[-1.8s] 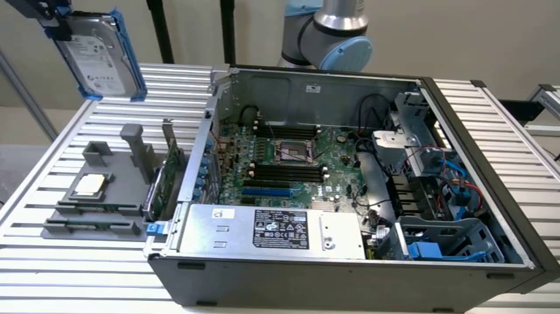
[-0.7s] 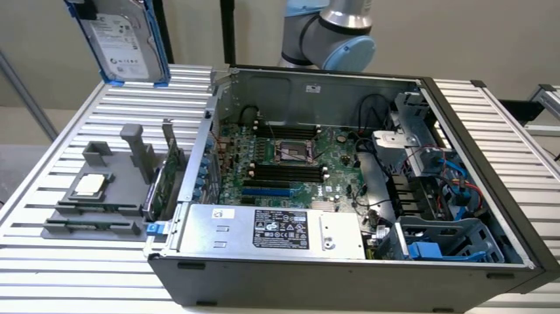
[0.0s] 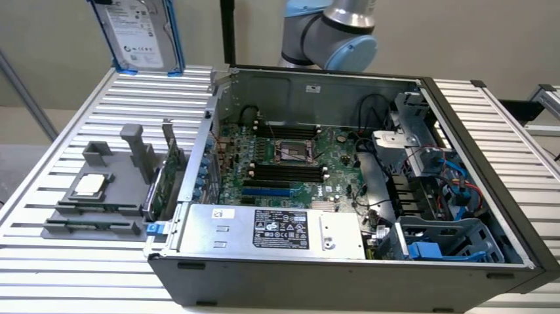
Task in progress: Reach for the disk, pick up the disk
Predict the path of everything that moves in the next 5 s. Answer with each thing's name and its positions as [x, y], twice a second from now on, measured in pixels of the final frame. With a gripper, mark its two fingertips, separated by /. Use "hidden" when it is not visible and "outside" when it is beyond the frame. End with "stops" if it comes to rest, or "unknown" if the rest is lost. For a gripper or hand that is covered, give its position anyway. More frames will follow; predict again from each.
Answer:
hard disk in blue caddy: [137, 28] [151, 24] [166, 21] [180, 22] [194, 24] [207, 26] [219, 27] [231, 27] [244, 28] [256, 28] [265, 29]
gripper: [107, 5]/outside outside outside outside outside outside [189, 1]/outside [201, 2]/outside [217, 3]/outside [231, 3]/outside [241, 4]/outside

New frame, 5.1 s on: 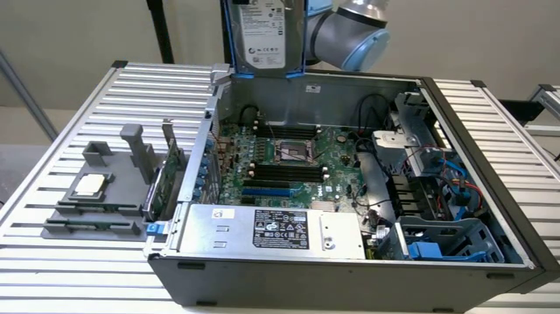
hard disk in blue caddy: [267, 30] [275, 31] [287, 33] [301, 35] [315, 38] [329, 40] [343, 43] [356, 47] [368, 51] [381, 55] [394, 58]
gripper: [243, 4]/outside [252, 6]/outside [261, 8]/[262, 0] [279, 9]/[279, 1] [296, 12]/[296, 4] [312, 14]/[310, 7] [322, 17]/[320, 11] [331, 20]/[329, 14] [345, 25]/[342, 18] [362, 30]/[358, 23] [377, 35]/[372, 27]

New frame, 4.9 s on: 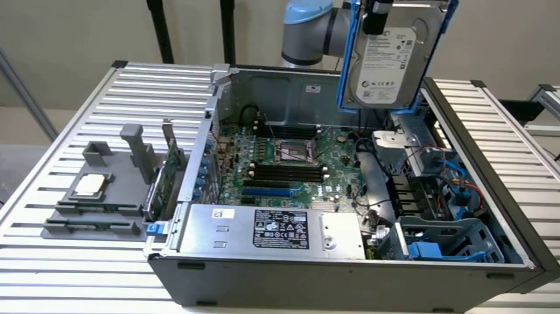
hard disk in blue caddy: [391, 58] [403, 62] [411, 66] [414, 69] [419, 69] [425, 69] [433, 72] [441, 78] [450, 85] [461, 92] [473, 100]
gripper: [374, 34]/[369, 27] [388, 38]/[383, 31] [395, 43]/[390, 35] [398, 46]/[392, 38] [404, 45]/[398, 37] [412, 43]/[405, 34] [420, 48]/[412, 38] [429, 56]/[421, 45] [439, 63]/[431, 52] [450, 70]/[441, 58] [463, 77]/[454, 64]

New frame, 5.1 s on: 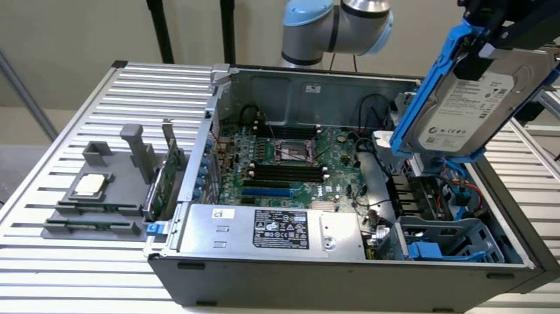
hard disk in blue caddy: [475, 102] [487, 110] [499, 119] [510, 129] [522, 144] [519, 148] [517, 150] [515, 151] stops
gripper: [466, 79]/[456, 66] [481, 88]/[470, 73] [497, 98]/[485, 82] [515, 111]/[501, 94] [527, 125]/[512, 106] [523, 128]/[508, 109] [517, 132]/[502, 114] stops

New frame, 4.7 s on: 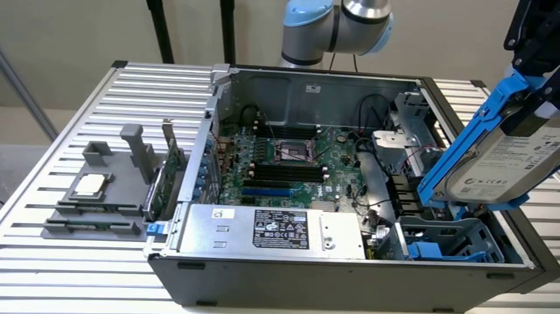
hard disk in blue caddy: [512, 153] [512, 153] [511, 153] [509, 156] [507, 161] [505, 167] [503, 171] [501, 173] [501, 174] [499, 178] [499, 181]
gripper: [513, 133]/[499, 115] [513, 133]/[499, 115] [513, 133]/[499, 115] [510, 136]/[496, 118] [507, 143]/[494, 125] [504, 150]/[491, 132] [501, 154]/[489, 136] [501, 155]/[489, 137] [500, 156]/[488, 138] [498, 161]/[486, 142] [499, 165]/[488, 147]

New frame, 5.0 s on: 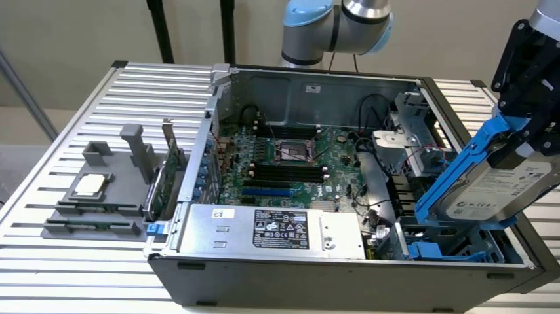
hard disk in blue caddy: [499, 181] [501, 185] [501, 188] [497, 189] [493, 190] [489, 191] stops
gripper: [499, 165]/[488, 147] [501, 169]/[490, 150] [504, 175]/[492, 156] [499, 177]/[487, 157] [492, 178]/[481, 158] [487, 177]/[476, 158] [485, 176]/[474, 157] [483, 175]/[472, 156] [486, 176]/[475, 157] [487, 177]/[476, 159] [488, 180]/[477, 161]

